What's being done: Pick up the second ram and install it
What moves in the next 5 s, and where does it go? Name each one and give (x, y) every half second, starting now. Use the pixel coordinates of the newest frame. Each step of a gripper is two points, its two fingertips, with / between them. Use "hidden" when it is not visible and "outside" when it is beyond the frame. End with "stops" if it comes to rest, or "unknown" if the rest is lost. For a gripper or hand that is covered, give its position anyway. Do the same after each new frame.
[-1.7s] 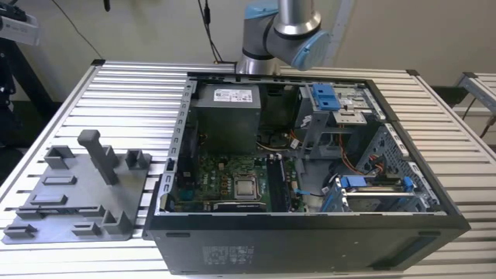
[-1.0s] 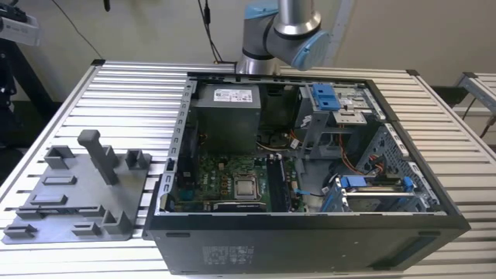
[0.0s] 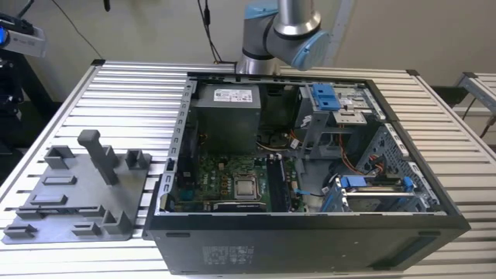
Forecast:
gripper: (17, 138)/(5, 155) (20, 141)/(8, 157) (21, 142)/(9, 159) (24, 145)/(12, 162) (26, 148)/(15, 165) (28, 150)/(17, 167) (29, 152)/(18, 169) (32, 155)/(21, 172) (35, 159)/(25, 175) (38, 163)/(28, 179) (39, 167)/(29, 183)

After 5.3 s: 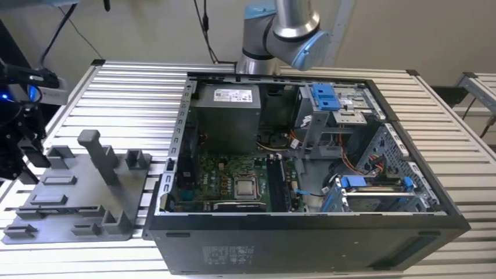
gripper: (41, 169)/(31, 186) (43, 174)/(33, 190) (46, 178)/(37, 195) (48, 182)/(39, 199) (51, 185)/(42, 202) (52, 187)/(43, 203) (53, 189)/(44, 205) (54, 191)/(46, 208) (54, 193)/(46, 209) (54, 195)/(47, 211) (55, 198)/(47, 214)

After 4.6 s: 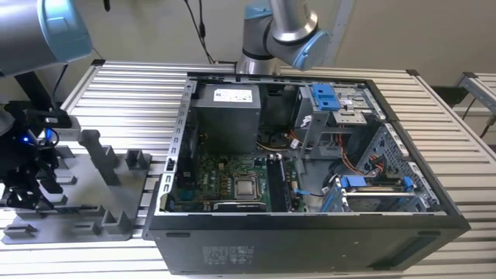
gripper: (54, 196)/(47, 212) (55, 198)/(48, 214) (55, 200)/(48, 216) (56, 203)/(49, 219) (57, 205)/(51, 221) (58, 206)/(52, 222) (58, 206)/(52, 222) (57, 208)/(53, 220) stops

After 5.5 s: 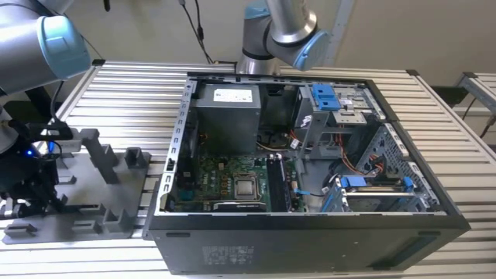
RAM stick: (60, 210) (60, 210) (60, 210) (60, 209) (58, 208) (57, 206) (56, 205) (55, 203) (54, 202) stops
gripper: (56, 212)/(55, 215) (56, 213)/(55, 215) (56, 213)/(55, 215) (55, 212)/(54, 214) (53, 210)/(53, 212) (52, 209)/(51, 211) (51, 208)/(50, 210) (50, 206)/(49, 209) (49, 205)/(48, 207) stops

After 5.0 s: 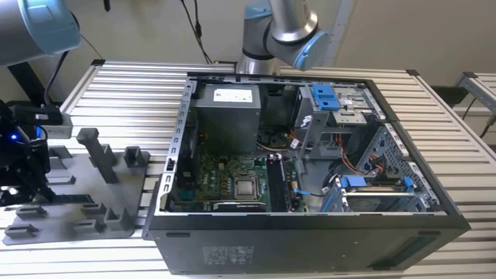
RAM stick: (52, 200) (51, 199) (50, 198) (48, 195) (46, 193) (45, 191) (43, 189) (42, 187) (40, 185) (38, 182) (36, 180)
gripper: (46, 202)/(45, 204) (46, 201)/(45, 203) (45, 200)/(43, 202) (43, 198)/(42, 200) (41, 196)/(40, 198) (40, 194)/(39, 197) (38, 192)/(37, 195) (36, 190)/(35, 192) (34, 188)/(33, 190) (32, 185)/(30, 188) (29, 183)/(28, 185)

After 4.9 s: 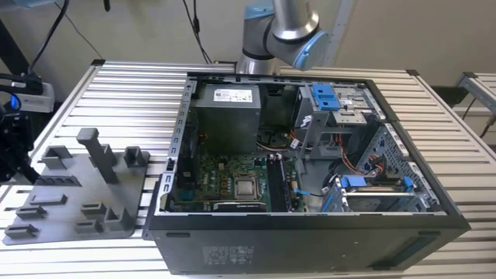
RAM stick: (36, 181) (34, 178) (31, 175) (27, 171) (24, 167) (21, 164) (19, 161) (16, 158) (13, 155) (9, 150) (5, 146)
gripper: (30, 183)/(28, 185) (27, 181)/(26, 183) (24, 178)/(23, 180) (21, 174)/(19, 177) (17, 170)/(16, 173) (13, 167)/(12, 169) (10, 163)/(8, 166) (7, 161)/(6, 163) (5, 157)/(3, 160) (2, 153)/(0, 156) outside

